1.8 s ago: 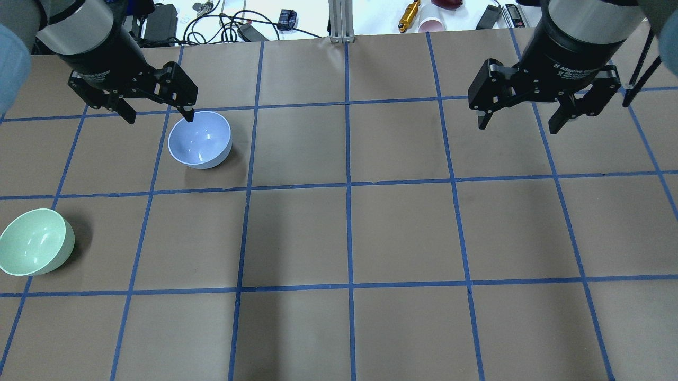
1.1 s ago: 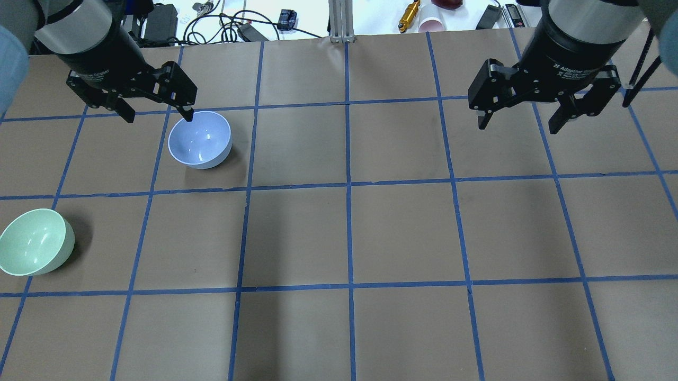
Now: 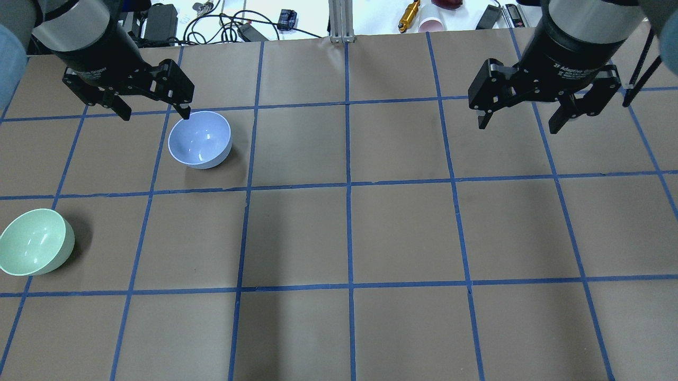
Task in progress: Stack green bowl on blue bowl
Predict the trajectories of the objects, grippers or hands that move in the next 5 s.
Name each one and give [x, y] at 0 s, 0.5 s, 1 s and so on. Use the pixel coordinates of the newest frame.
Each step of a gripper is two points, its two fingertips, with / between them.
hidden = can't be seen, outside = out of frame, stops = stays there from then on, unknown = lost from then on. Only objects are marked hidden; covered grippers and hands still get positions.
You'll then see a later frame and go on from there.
robot's left gripper: [132, 116]/[187, 115] [99, 122]/[152, 120] [34, 147]/[84, 141] [2, 183]/[47, 176] outside/[30, 192] outside/[2, 216] outside/[10, 232] outside/[28, 244] [7, 247]/[37, 248] [8, 250]/[39, 250] [9, 254]/[39, 254]

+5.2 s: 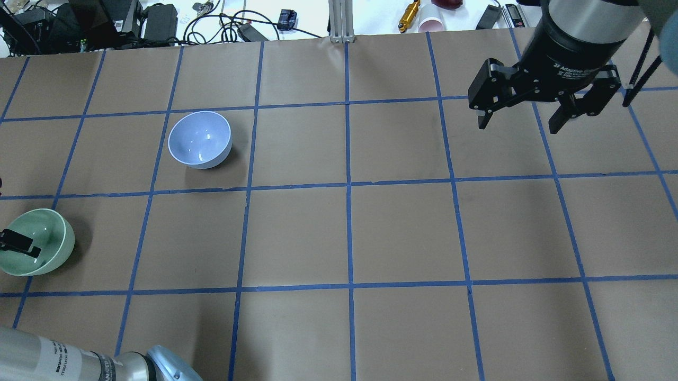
green bowl: [36, 242] [35, 244] [34, 247] [34, 247] [35, 247] [36, 246] [35, 238] [42, 218] [79, 178] [126, 133] [161, 112]
robot's left gripper: [9, 254]/[38, 254] [15, 255]/[37, 255] [25, 255]/[30, 255] [25, 255]/[30, 255] [24, 254]/[29, 254] [23, 252]/[27, 252] [20, 245]/[23, 245] [27, 229]/[30, 229] [57, 188]/[60, 188] [112, 146]/[115, 144] [144, 129]/[147, 128]

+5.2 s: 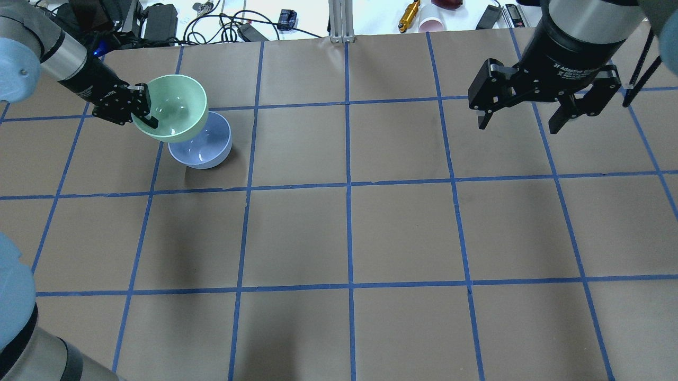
green bowl: [171, 108] [178, 110] [182, 117] [184, 125] [186, 128] [191, 132] [197, 136] stops
robot's left gripper: [152, 127]/[156, 125] [162, 127]/[166, 125] [165, 133]/[168, 132] [166, 140]/[169, 139] [167, 142]/[170, 141] [161, 143]/[175, 138] [148, 133]/[181, 123] [168, 113]/[208, 114] [157, 109]/[205, 114] [148, 112]/[200, 116] [139, 107]/[194, 111]

